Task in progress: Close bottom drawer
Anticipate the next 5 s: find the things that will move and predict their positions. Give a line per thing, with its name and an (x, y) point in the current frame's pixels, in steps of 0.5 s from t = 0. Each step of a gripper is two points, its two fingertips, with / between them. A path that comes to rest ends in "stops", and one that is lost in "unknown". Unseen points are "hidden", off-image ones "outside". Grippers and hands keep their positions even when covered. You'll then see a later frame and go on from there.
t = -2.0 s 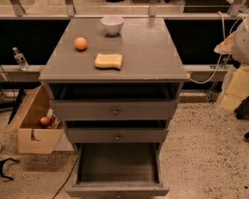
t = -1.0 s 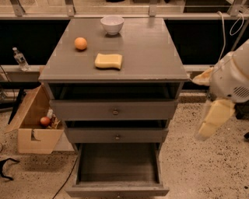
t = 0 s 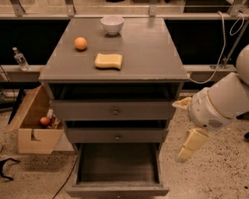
robot gripper: (173, 105)/(179, 161) (157, 119)/(163, 172) (141, 134)/(148, 184) (129, 149)/(137, 193) (125, 164)/(135, 197) (122, 171)/(131, 197) (119, 175)/(128, 197) (124, 180)/(131, 197) (130, 192)/(135, 197) (136, 197)/(138, 197) (139, 197)/(140, 197)

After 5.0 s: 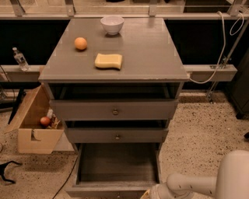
gray wooden drawer with knob: (118, 169) (118, 169) (118, 168) (118, 167) (118, 166) (118, 163) (118, 161) (118, 159) (118, 157) (118, 154) (118, 152)
robot gripper: (139, 197)/(140, 197) (141, 197)/(141, 197) (141, 196)/(142, 197) (141, 195)/(141, 197) (140, 193)/(140, 195) (138, 190)/(139, 192) (137, 186)/(138, 189) (135, 181)/(136, 183) (133, 176)/(134, 178) (132, 170)/(133, 173) (131, 167)/(132, 169)

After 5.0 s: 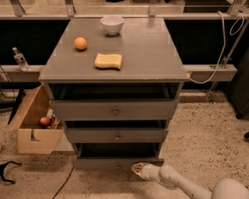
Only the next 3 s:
gray wooden drawer with knob: (118, 152) (118, 150) (119, 149) (119, 148) (119, 147) stops
robot gripper: (131, 167)/(132, 169) (130, 163)/(131, 165) (129, 160)/(129, 162) (128, 158)/(129, 160) (128, 155)/(129, 158) (128, 154)/(129, 157) (128, 154)/(129, 156)

